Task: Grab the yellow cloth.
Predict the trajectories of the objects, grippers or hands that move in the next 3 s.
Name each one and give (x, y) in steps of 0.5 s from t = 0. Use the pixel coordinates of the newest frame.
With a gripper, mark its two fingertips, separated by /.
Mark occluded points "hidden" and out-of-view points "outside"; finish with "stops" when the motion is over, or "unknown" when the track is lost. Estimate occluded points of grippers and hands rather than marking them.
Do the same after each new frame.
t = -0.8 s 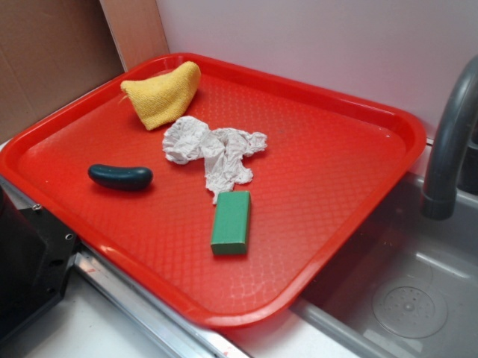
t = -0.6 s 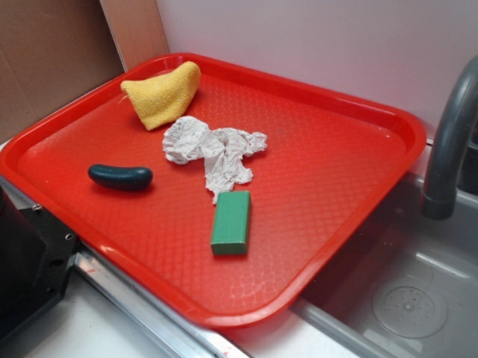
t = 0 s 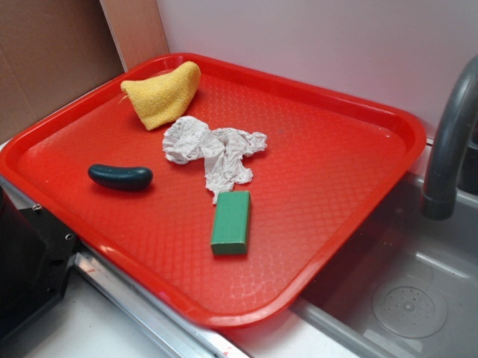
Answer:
yellow cloth: (162, 95) (162, 95) (163, 94) (163, 93) (162, 88) (160, 81) (158, 78)
robot's right gripper: outside (52, 12)/(99, 15) (104, 53)/(150, 61) (136, 93)/(179, 103) (145, 101)/(181, 111) (153, 103)/(170, 107) (147, 51)/(162, 54)

